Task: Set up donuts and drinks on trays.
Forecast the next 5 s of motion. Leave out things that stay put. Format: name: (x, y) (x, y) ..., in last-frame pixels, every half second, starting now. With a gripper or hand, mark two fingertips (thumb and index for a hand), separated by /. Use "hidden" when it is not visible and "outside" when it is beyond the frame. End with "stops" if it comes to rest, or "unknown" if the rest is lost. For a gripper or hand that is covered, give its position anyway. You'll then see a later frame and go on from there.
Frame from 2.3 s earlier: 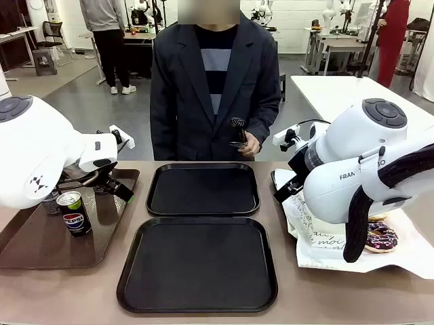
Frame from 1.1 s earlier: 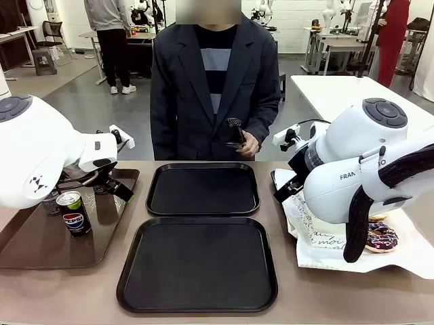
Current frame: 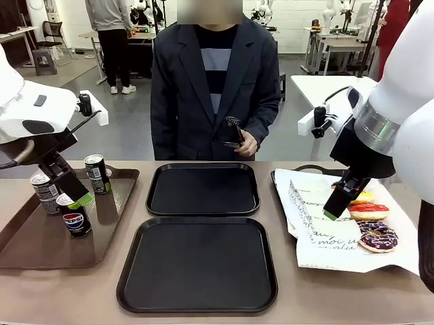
metal tongs: (235, 134) (235, 134) (235, 133) (235, 133) (277, 136) (319, 139) (351, 144) (368, 152) (363, 154) (333, 151) (298, 143)
chocolate frosted donut: (348, 188) (348, 188) (348, 188) (348, 188) (348, 188) (348, 188) (348, 188) (347, 187) (344, 173) (334, 151) (299, 136)
white lettered paper box: (311, 190) (311, 190) (311, 190) (311, 190) (311, 190) (311, 190) (311, 190) (311, 190) (311, 190) (311, 190) (267, 178)
hand on the left: outside outside outside outside outside outside outside outside (210, 139)/(212, 148) (262, 165)/(260, 172) (253, 168)/(251, 178)
hand on the right: (241, 133)/(235, 150) (241, 132)/(235, 150) (240, 132)/(235, 150) (240, 131)/(235, 150) (280, 131)/(282, 147) (321, 131)/(329, 143) (351, 135)/(363, 145) (367, 146)/(379, 157) (362, 145)/(373, 154) (327, 143)/(335, 153) (297, 141)/(300, 150)
robot's left gripper: (86, 200)/(65, 174) (52, 143)/(38, 146) outside outside outside outside outside outside outside outside (42, 166)/(5, 177)
robot's right gripper: (354, 187)/(330, 215) (397, 175)/(382, 176) outside outside outside outside stops

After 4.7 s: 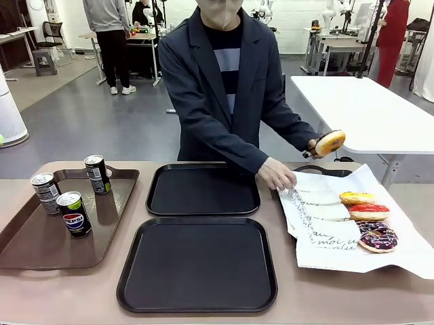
black Pepsi can: (75, 214) (75, 214) (75, 214) (75, 214) (75, 214) (75, 214) (74, 214) (72, 213) (70, 212) (61, 200) (29, 161)
metal tongs: (319, 149) (285, 139) (251, 141) (243, 142) (250, 138) (258, 134) (254, 136) (242, 139) (237, 139) (260, 138) (340, 145)
chocolate frosted donut: (330, 143) (279, 131) (224, 139) (209, 172) (221, 212) (234, 253) (239, 269) stops
white lettered paper box: (311, 190) (237, 170) (205, 163) (210, 187) (222, 224) (235, 261) (240, 276) stops
hand on the left: (296, 181)/(292, 188) (224, 160)/(223, 171) (191, 150)/(192, 163) (194, 171)/(194, 186) (204, 207)/(202, 228) (214, 243)/(210, 269) (193, 215)/(186, 233) (159, 158)/(151, 163) outside outside outside
hand on the right: (309, 145)/(314, 155) (289, 138)/(291, 147) (258, 138)/(258, 146) (246, 138)/(244, 147) (250, 135)/(249, 146) (255, 133)/(253, 145) (251, 135)/(247, 149) (242, 140)/(236, 156) (239, 138)/(234, 155) (262, 136)/(264, 151) (338, 137)/(350, 148)
robot's left gripper: outside (64, 175)/(26, 181) (74, 181)/(36, 185) (75, 184)/(36, 187) (82, 193)/(45, 191) (85, 208)/(48, 207) (85, 214)/(49, 214) (81, 211)/(62, 212) (74, 211)/(71, 212) (76, 195)/(52, 195) (46, 156)/(17, 156)

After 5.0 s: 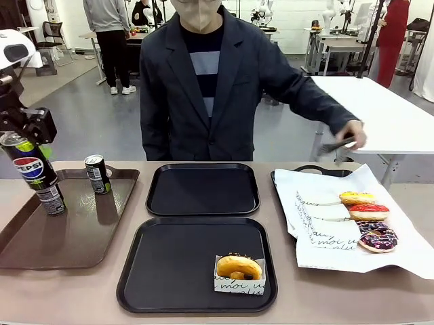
black Pepsi can: (29, 161) (28, 163) (88, 190) (156, 225) (170, 240) (170, 245) (167, 245) (161, 236) stops
metal tongs: (340, 145) (392, 165) (391, 167) (374, 152) (334, 150) (317, 144) (293, 134) (251, 135) (245, 139) (265, 131) (279, 124)
yellow sprinkled donut: (357, 199) (357, 199) (355, 198) (353, 172) (332, 151) (315, 136) (280, 124) (217, 133) (210, 149) (224, 172) (235, 190)
white lettered paper box: (319, 202) (319, 202) (319, 202) (319, 202) (319, 202) (297, 186) (212, 164) (209, 158) (210, 156) (225, 178) (236, 196)
hand on the left: outside outside outside (199, 139)/(197, 147) (285, 180)/(282, 190) (281, 174)/(281, 187) (201, 151)/(201, 163) (197, 145)/(197, 156) (197, 144)/(197, 154) (209, 167)/(212, 178) (214, 180)/(218, 190)
hand on the right: (338, 137)/(350, 148) (387, 155)/(399, 170) (387, 158)/(397, 172) (376, 140)/(387, 148) (328, 144)/(335, 152) (315, 140)/(317, 150) (300, 129)/(298, 142) (258, 131)/(256, 139) (252, 135)/(250, 142) (265, 129)/(263, 141) (274, 125)/(272, 140)
robot's left gripper: (46, 156)/(17, 156) (46, 157)/(17, 157) (95, 182)/(70, 180) (170, 221)/(148, 216) (189, 238)/(168, 234) (184, 245)/(163, 241) (183, 243)/(162, 239) (175, 233)/(155, 228) (176, 235)/(145, 227) (177, 216)/(143, 210) (156, 195)/(118, 192)

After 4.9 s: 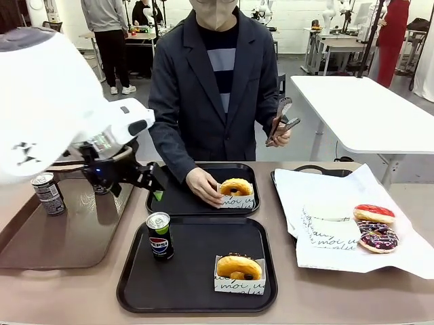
metal tongs: (280, 124) (274, 123) (261, 123) (254, 122) (256, 125) (303, 132) (380, 161) (401, 186) (400, 174) (364, 163) (328, 153)
red frosted donut: (374, 215) (374, 215) (374, 215) (374, 215) (374, 215) (374, 215) (374, 215) (373, 215) (372, 210) (352, 181) (331, 152)
hand on the left: (219, 186)/(224, 197) (195, 153)/(193, 160) outside outside outside outside outside outside outside outside (260, 138)/(256, 145)
hand on the right: (275, 125)/(273, 140) (269, 126)/(268, 140) (257, 130)/(255, 141) (252, 130)/(248, 140) (254, 132)/(251, 143) (301, 132)/(309, 146) (378, 147)/(399, 156) (400, 171)/(412, 188) (395, 160)/(406, 177) (357, 153)/(365, 168) (320, 146)/(325, 159)
robot's left gripper: (162, 197)/(124, 193) (141, 187)/(101, 186) (138, 186)/(98, 187) (138, 186)/(98, 187) (90, 163)/(49, 168) (37, 166)/outside (37, 167)/outside (41, 170)/outside (45, 183)/(5, 190) (46, 185)/(6, 192) (47, 188)/(7, 194)

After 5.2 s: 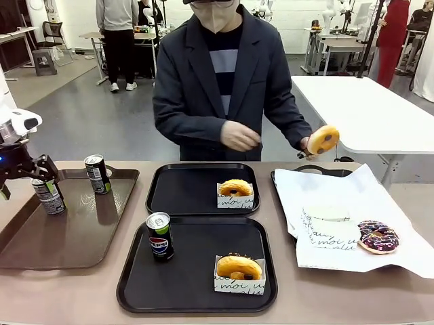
black Pepsi can: (49, 194) (49, 194) (49, 194) (49, 194) (49, 194) (46, 193) (33, 181) (15, 168) (37, 170) (94, 176) (142, 188)
metal tongs: (313, 148) (304, 144) (294, 140) (281, 136) (255, 134) (236, 132) (233, 130) (236, 127) (250, 124) (266, 124) (266, 123)
red frosted donut: (323, 140) (312, 133) (301, 127) (283, 121) (235, 123) (197, 133) (195, 138) (194, 140) (199, 145) (216, 156) (234, 170)
white lettered paper box: (326, 217) (289, 192) (252, 166) (216, 147) (189, 152) (194, 150) (195, 149) (194, 149) (200, 154) (218, 164) (233, 177)
hand on the left: (260, 138)/(256, 145) (242, 136)/(239, 145) (224, 134)/(222, 145) (204, 134)/(202, 146) (182, 138)/(177, 149) (184, 135)/(181, 146) (184, 132)/(182, 143) (184, 133)/(181, 143) (188, 140)/(187, 149) (201, 154)/(206, 163) (211, 164)/(215, 172)
hand on the right: (304, 144)/(309, 155) (296, 142)/(300, 153) (288, 140)/(291, 151) (279, 137)/(280, 148) (261, 131)/(259, 142) (242, 127)/(240, 135) (236, 125)/(237, 132) (240, 124)/(241, 134) (253, 126)/(252, 139) (262, 130)/(263, 141) (262, 128)/(262, 140)
robot's left gripper: (48, 190)/(9, 196) (55, 194)/(17, 201) (61, 190)/(25, 195) (65, 183)/(31, 188) (55, 188)/(44, 189) (58, 186)/(37, 190) (46, 171)/(22, 175) (27, 158)/outside (29, 159)/(1, 162) (106, 164)/(83, 166) (156, 179)/(137, 180)

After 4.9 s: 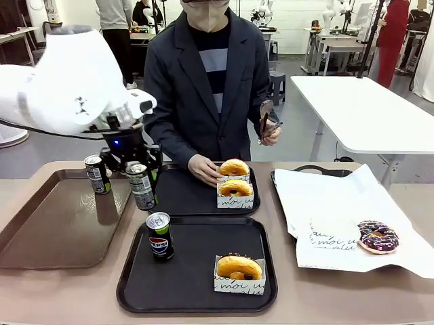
black Pepsi can: (142, 187) (144, 191) (146, 191) (159, 185) (145, 177) (104, 177) (79, 185) (83, 189) (132, 187) (145, 183) (147, 184)
metal tongs: (267, 123) (259, 124) (255, 123) (262, 122) (277, 120) (289, 118) (296, 127) (299, 149) (349, 190) (360, 202) (295, 142)
yellow sprinkled donut: (235, 190) (235, 190) (235, 190) (235, 190) (236, 192) (237, 201) (239, 211) stops
dark striped sprinkled donut: (377, 237) (377, 237) (377, 237) (377, 237) (377, 237) (377, 237) (377, 237) (377, 237) (377, 237) (377, 238) (286, 150)
white lettered paper box: (334, 234) (334, 234) (334, 234) (334, 234) (334, 234) (333, 233) (306, 209) (243, 152) (188, 136) (189, 134) (198, 134)
hand on the left: (218, 169)/(223, 177) (184, 144)/(181, 150) outside (197, 137)/(197, 142) (262, 183)/(258, 189) (316, 225)/(308, 232) (294, 202)/(290, 212) (229, 142)/(232, 156) (175, 123)/(177, 136) (174, 125)/(180, 136) (184, 124)/(190, 136)
hand on the right: (264, 128)/(263, 139) (257, 129)/(257, 141) (253, 129)/(252, 141) (259, 127)/(259, 139) (272, 122)/(272, 136) (283, 118)/(282, 134) (288, 124)/(288, 139) (294, 137)/(298, 152) (328, 170)/(349, 175) (341, 177)/(355, 192) (298, 135)/(302, 146)
robot's left gripper: (152, 176)/(132, 178) (157, 183)/(138, 183) (158, 182)/(139, 183) (170, 176)/(152, 177) (175, 173)/(158, 173) (107, 172)/(87, 171) (93, 175)/(72, 175) (97, 179)/(76, 178) (143, 181)/(124, 178) (158, 177)/(140, 175) (158, 179)/(140, 177)

